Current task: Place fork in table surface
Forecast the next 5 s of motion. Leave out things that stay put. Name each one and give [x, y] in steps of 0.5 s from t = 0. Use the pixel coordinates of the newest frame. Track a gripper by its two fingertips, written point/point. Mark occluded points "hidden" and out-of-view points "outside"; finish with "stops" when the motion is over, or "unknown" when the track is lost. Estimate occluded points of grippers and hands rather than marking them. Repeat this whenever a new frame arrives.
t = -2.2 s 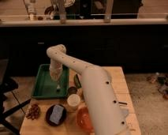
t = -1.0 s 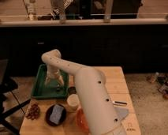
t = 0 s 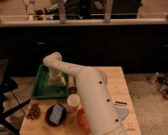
green plastic tray: [51, 81] [51, 81] [51, 81] [50, 81] [50, 81] [46, 80] stops
robot's right gripper: [65, 87]/[49, 86] [65, 86]/[50, 85] [65, 86]/[50, 85] [63, 87]/[52, 86] [58, 86]/[56, 86] [57, 86]/[56, 86] [57, 86]/[56, 86] [58, 86]/[57, 86] [58, 86]/[57, 86] [57, 86]/[56, 85] [57, 84]/[56, 84]

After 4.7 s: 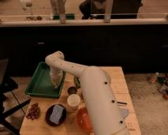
metal fork: [57, 82] [57, 81] [58, 80] [59, 79] [61, 78] [64, 78] [67, 78] [70, 78] [73, 78] [76, 78] [78, 79]
robot's right gripper: [57, 85]/[56, 85] [57, 83]/[56, 82] [58, 81]/[57, 81] [61, 80]/[58, 80] [63, 79]/[61, 79] [66, 78]/[65, 78] [68, 78]/[67, 77] [71, 77]/[70, 77] [74, 77]/[73, 77] [77, 78]/[75, 77] [79, 79]/[78, 78]

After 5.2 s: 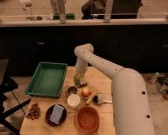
metal fork: [79, 79] [82, 80] [85, 81] [88, 82] [91, 83] [93, 85] [94, 86] [95, 86] [97, 87] [98, 88] [99, 88]
robot's right gripper: [79, 79]/[78, 79] [82, 80]/[80, 80] [84, 82]/[83, 82] [88, 83]/[86, 83] [91, 84]/[90, 84] [93, 86]/[91, 85] [95, 87]/[93, 86] [97, 88]/[93, 87] [99, 89]/[93, 88] [100, 90]/[94, 88] [102, 91]/[95, 89]

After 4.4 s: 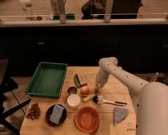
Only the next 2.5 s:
robot's right gripper: [100, 90]/[94, 88] [102, 91]/[95, 89] [103, 91]/[96, 89] [104, 92]/[96, 90] [106, 93]/[95, 90] [108, 94]/[93, 89]

